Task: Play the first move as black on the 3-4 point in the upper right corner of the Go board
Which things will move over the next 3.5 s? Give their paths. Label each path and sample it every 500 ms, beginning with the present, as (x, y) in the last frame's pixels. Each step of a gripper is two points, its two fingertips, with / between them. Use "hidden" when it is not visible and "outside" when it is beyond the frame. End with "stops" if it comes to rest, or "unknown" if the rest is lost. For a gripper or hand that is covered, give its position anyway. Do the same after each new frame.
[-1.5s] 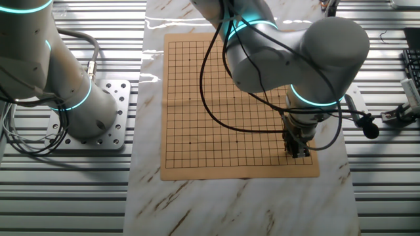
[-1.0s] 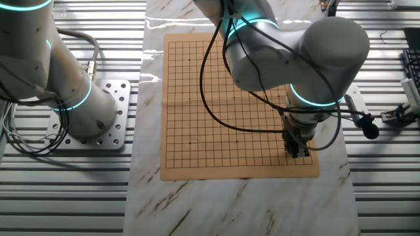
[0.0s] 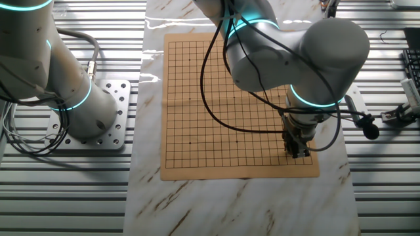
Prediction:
gripper: (289, 151)/(290, 152) (289, 149)/(290, 154) (289, 148)/(291, 154) (289, 147)/(291, 153) (288, 141)/(291, 153) (289, 139)/(292, 151) (296, 131)/(297, 139) (295, 131)/(295, 131)

